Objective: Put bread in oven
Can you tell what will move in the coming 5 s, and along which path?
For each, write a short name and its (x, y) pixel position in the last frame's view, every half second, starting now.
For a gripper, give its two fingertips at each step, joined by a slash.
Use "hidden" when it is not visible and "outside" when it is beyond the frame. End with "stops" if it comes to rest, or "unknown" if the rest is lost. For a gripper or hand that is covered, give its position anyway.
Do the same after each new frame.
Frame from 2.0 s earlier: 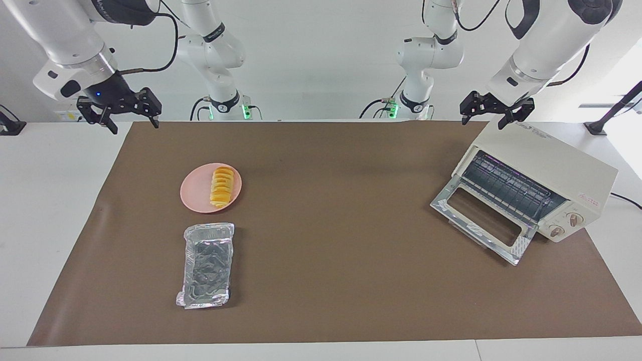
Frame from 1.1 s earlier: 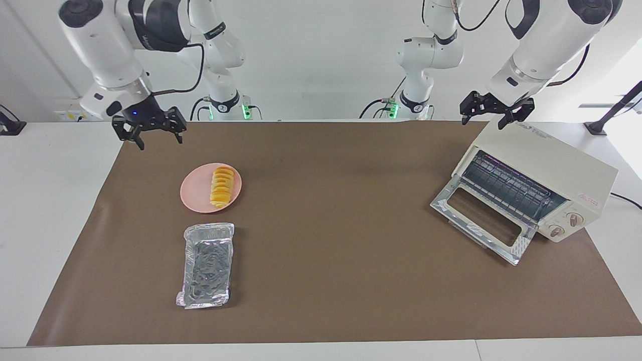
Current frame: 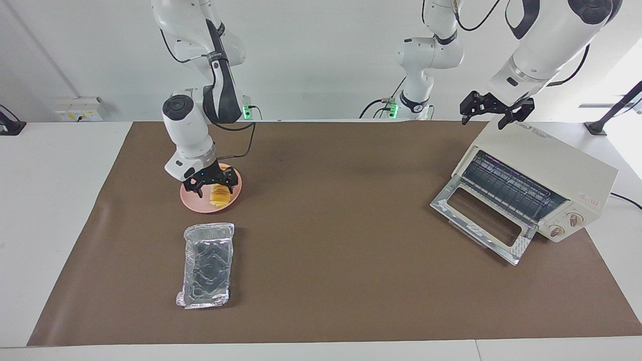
yellow ridged bread loaf: (222, 187) (222, 187) (222, 187) (222, 187) (223, 187) (219, 185) (203, 193) (198, 221) (200, 258) (203, 265) (206, 271)
robot's right gripper: (202, 196)/(230, 192) (207, 196)/(234, 192) (205, 197)/(232, 192) (207, 199)/(232, 195) (216, 200)/(225, 198) (214, 197)/(218, 196) (198, 205)/(202, 204) (192, 235)/(197, 234) (193, 274)/(197, 273) (200, 279)/(205, 278) (200, 283)/(205, 281)

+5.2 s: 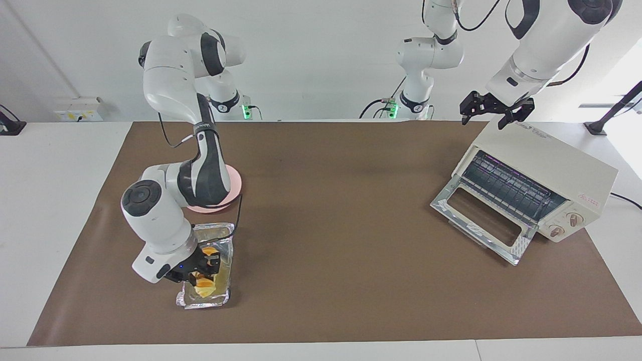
yellow ridged bread loaf: (207, 273) (212, 277) (213, 277) (213, 277) (216, 272) (220, 265) (301, 227) (347, 213) (352, 210) stops
aluminium foil tray: (208, 265) (208, 265) (208, 265) (208, 265) (210, 260) (215, 253) (298, 215) (345, 202) stops
robot's right gripper: (195, 283)/(210, 280) (181, 282)/(215, 274) (159, 283)/(193, 275) (171, 280)/(193, 275) (185, 276)/(185, 276) (190, 265)/(190, 265) (275, 221)/(276, 221) (327, 207)/(328, 207) (332, 206)/(332, 206) (324, 206)/(338, 203) (297, 201)/(326, 199)

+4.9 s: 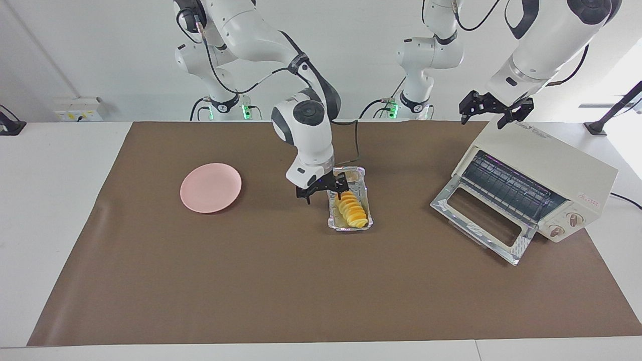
yellow ridged bread loaf: (350, 209) (350, 209) (350, 209) (350, 209) (350, 209) (351, 209) (361, 212) (438, 219) (497, 213) (510, 203) (516, 199)
aluminium foil tray: (347, 199) (347, 199) (347, 199) (347, 199) (347, 199) (348, 199) (356, 201) (428, 210) (488, 208) (501, 197) (507, 193)
robot's left gripper: (465, 122)/(499, 126) (461, 115)/(495, 119) (375, 152)/(407, 156) (312, 205)/(339, 209) (312, 207)/(338, 208) (316, 205)/(329, 205) (336, 204)/(336, 204) (408, 219)/(408, 218) (470, 222)/(470, 222) (490, 213)/(490, 212) (499, 208)/(500, 208)
robot's right gripper: (309, 203)/(337, 199) (241, 202)/(273, 198) (183, 191)/(219, 183) (160, 144)/(196, 136) (134, 121)/(172, 116) stops

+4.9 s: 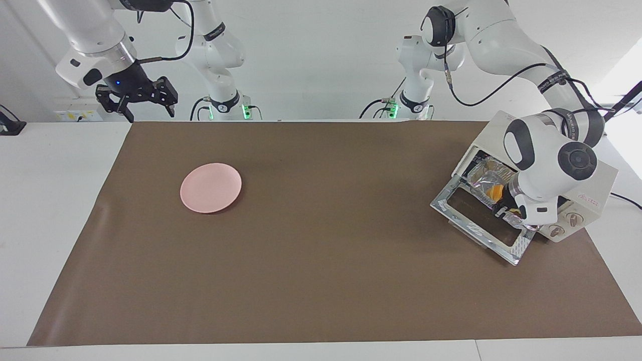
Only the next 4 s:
robot's left gripper: (497, 209)/(498, 209) (502, 203)/(502, 202) (502, 202)/(502, 201) (505, 199)/(505, 199) (501, 205)/(510, 195) (503, 209)/(522, 189) (513, 149)/(545, 143) (495, 122)/(528, 121) (486, 123)/(519, 123)

